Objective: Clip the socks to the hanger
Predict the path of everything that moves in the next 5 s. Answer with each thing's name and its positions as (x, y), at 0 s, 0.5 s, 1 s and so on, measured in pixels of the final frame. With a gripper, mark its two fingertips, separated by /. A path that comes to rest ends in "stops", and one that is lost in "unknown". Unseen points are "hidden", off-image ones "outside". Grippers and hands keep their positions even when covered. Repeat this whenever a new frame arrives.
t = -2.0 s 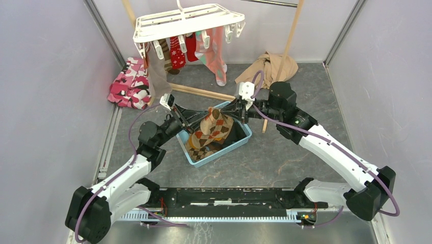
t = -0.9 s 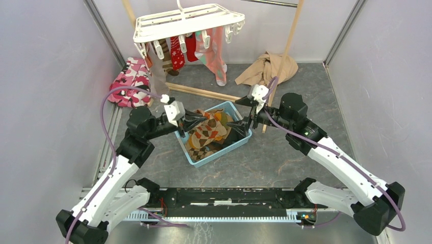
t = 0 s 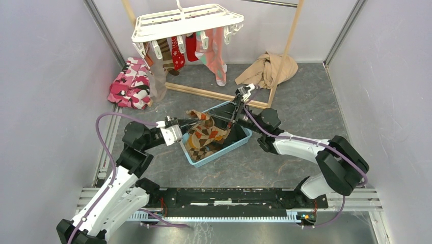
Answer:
brown argyle sock: (207, 128) (209, 127) (212, 125) (214, 127) (216, 129) (211, 130) (210, 132) (209, 133) (209, 132) (209, 130) (199, 122)
robot's left gripper: (203, 118)/(203, 118) (204, 125)/(204, 125) (197, 120)/(204, 134) (203, 119)/(202, 127) (205, 118)/(204, 119) (203, 118)/(203, 118) (203, 117)/(203, 117) (202, 113)/(205, 121) (203, 110)/(208, 123) (206, 117)/(206, 117) (189, 107)/(189, 107)
robot's right gripper: (208, 112)/(205, 118) (205, 110)/(205, 110) (209, 114)/(209, 114) (212, 122)/(212, 122) (213, 127)/(213, 127) (214, 131)/(214, 117) (210, 123)/(211, 113) (209, 117)/(209, 117) (208, 119)/(208, 119) (209, 120)/(209, 115) (200, 97)/(206, 69)

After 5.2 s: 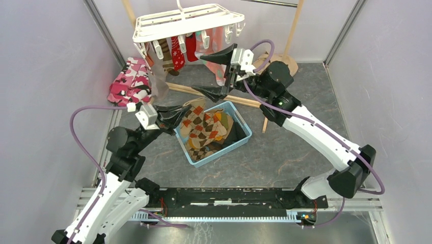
brown argyle sock: (195, 119) (193, 116) (190, 113) (187, 115) (187, 116) (191, 116) (194, 116) (196, 116) (200, 114) (209, 98) (209, 97)
robot's left gripper: (191, 103)/(191, 103) (192, 100)/(192, 100) (186, 96)/(186, 96) (184, 99)/(184, 99) (184, 100)/(184, 100) (187, 101)/(187, 101) (185, 98)/(185, 98) (186, 96)/(186, 96) (176, 88)/(190, 101) (164, 64)/(177, 76) (148, 47)/(162, 62)
robot's right gripper: (193, 85)/(200, 57) (195, 77)/(203, 57) (174, 76)/(181, 56) (161, 67)/(171, 48) (185, 90)/(194, 69) (196, 106)/(203, 87) (194, 107)/(200, 90) (193, 100)/(194, 96) (195, 95)/(195, 95) (210, 81)/(210, 81) (210, 80)/(210, 80)

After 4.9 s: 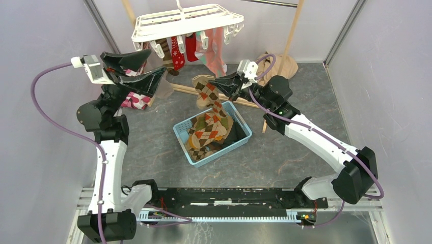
brown argyle sock: (209, 97) (209, 96) (207, 98) (209, 94) (207, 98) (199, 95) (180, 94) (173, 86) (173, 86) (173, 89) (170, 92)
robot's left gripper: (150, 50)/(164, 65) (147, 50)/(161, 58) (150, 46)/(162, 53) (150, 40)/(160, 48) (152, 40)/(158, 45) (154, 41)/(155, 42) (156, 41)/(157, 43) stops
robot's right gripper: (210, 79)/(210, 79) (210, 78)/(210, 78) (210, 79)/(210, 79) (210, 78)/(210, 78) (210, 78)/(210, 78) (204, 76)/(204, 76) (181, 74)/(181, 74) (174, 68)/(174, 68) (173, 68)/(173, 68) (171, 74)/(171, 74) (169, 76)/(169, 76)

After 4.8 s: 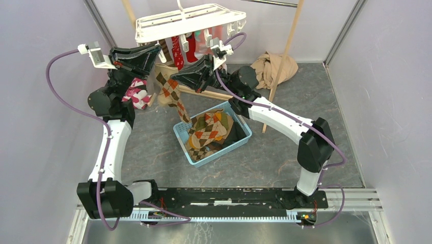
brown argyle sock: (171, 93) (167, 90) (167, 90) (168, 88) (169, 87) (170, 86) (170, 86) (171, 83) (171, 81) (168, 81) (164, 79)
robot's left gripper: (158, 43)/(159, 44) (159, 44)/(160, 45) (160, 45)/(161, 46) (160, 45)/(161, 47) (160, 45)/(161, 47) (160, 45)/(161, 47) (160, 44)/(163, 48) (157, 41)/(165, 51) (143, 49)/(158, 56) (143, 70)/(160, 77) (160, 99)/(172, 104)
robot's right gripper: (171, 75)/(171, 75) (167, 74)/(167, 74) (167, 73)/(167, 73) (169, 71)/(169, 71) (170, 70)/(170, 70) (171, 68)/(171, 68) (171, 67)/(171, 67) (171, 68)/(171, 67) (177, 81)/(179, 68) (194, 101)/(200, 84) (211, 125)/(220, 112)

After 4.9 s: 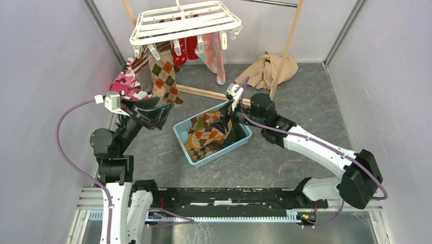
brown argyle sock: (209, 131) (207, 131) (207, 131) (208, 131) (208, 126) (207, 119) (207, 126) stops
robot's left gripper: (159, 96)/(171, 101) (166, 111)/(175, 111) (166, 113)/(174, 111) (166, 112)/(174, 110) (169, 112)/(176, 110) (178, 117)/(181, 114) (192, 131)/(191, 121) (200, 133)/(198, 120) (197, 130)/(193, 119) (199, 133)/(196, 120) (203, 129)/(201, 119)
robot's right gripper: (210, 123)/(219, 110) (218, 135)/(226, 126) (216, 132)/(221, 127) (218, 130)/(219, 129) (218, 120)/(218, 120) (219, 111)/(219, 111) (217, 115)/(217, 115) (212, 125)/(212, 125) (214, 125)/(214, 125) (213, 130)/(213, 130) (213, 131)/(213, 131)

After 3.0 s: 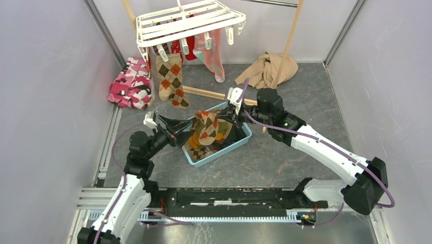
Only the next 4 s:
robot's left gripper: (193, 131)/(192, 121) (199, 133)/(198, 119) (197, 130)/(192, 119) (200, 133)/(196, 120) (203, 128)/(201, 119) (204, 122)/(204, 122) (199, 113)/(199, 113) (191, 116)/(191, 116) (194, 121)/(194, 121)
robot's right gripper: (217, 115)/(217, 115) (212, 125)/(212, 125) (215, 126)/(215, 126) (213, 130)/(213, 130) (213, 131)/(213, 131) (215, 130)/(215, 130) (219, 138)/(220, 125) (214, 126)/(219, 106) (206, 126)/(208, 105)

